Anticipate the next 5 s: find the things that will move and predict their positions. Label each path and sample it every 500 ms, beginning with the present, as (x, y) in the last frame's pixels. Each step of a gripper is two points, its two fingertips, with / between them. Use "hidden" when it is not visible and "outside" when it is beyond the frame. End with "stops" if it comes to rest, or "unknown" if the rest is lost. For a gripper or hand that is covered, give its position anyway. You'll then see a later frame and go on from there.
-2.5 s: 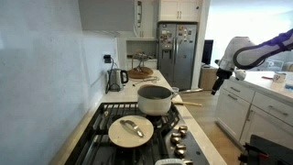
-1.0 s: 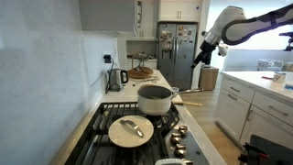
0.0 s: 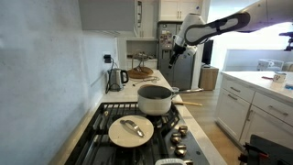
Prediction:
gripper: (173, 63)/(170, 68) (170, 67)/(166, 71) (168, 72)/(165, 76) (166, 77)/(163, 82) (166, 79)/(163, 83) (167, 80)/(164, 84) (166, 84)/(163, 89) (164, 87)/(162, 91) (164, 88)/(162, 93) (163, 89)/(162, 94) (163, 91)/(161, 95)

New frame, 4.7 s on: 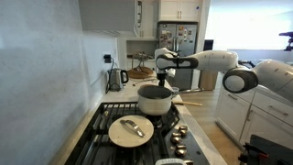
small green vegetable piece: hidden hidden hidden hidden hidden hidden hidden (162, 84) (161, 81) (162, 74) (163, 66)
gripper: (163, 89)/(162, 94) (163, 91)/(162, 96) (164, 91)/(163, 95) (164, 93)/(163, 95) (163, 92)/(163, 94) (162, 91)/(162, 93) (162, 89)/(162, 90) (162, 85)/(162, 87) (162, 79)/(161, 81) (162, 73)/(161, 74) (164, 65)/(163, 66)

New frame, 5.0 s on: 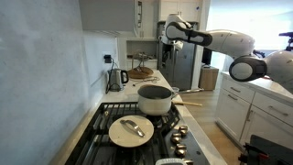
small green vegetable piece: (163, 66) (164, 66) (159, 65) (153, 63) (152, 60) (155, 57) (159, 58) (158, 70) (155, 83) (153, 92) (152, 95)
gripper: (164, 65)/(163, 66) (165, 64)/(164, 66) (159, 64)/(159, 66) (152, 60)/(152, 62) (149, 59)/(150, 60) (153, 58)/(155, 60) (158, 59)/(160, 60) (157, 68)/(159, 68) (154, 80)/(157, 80) (152, 89)/(155, 90) (148, 93)/(153, 95)

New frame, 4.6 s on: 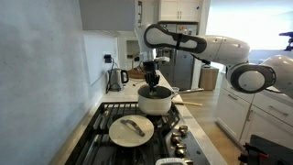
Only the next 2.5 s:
gripper: (152, 91)/(154, 92) (147, 93)/(153, 95) (145, 88)/(153, 91) (146, 76)/(154, 80) (146, 65)/(155, 69) (148, 58)/(157, 63)

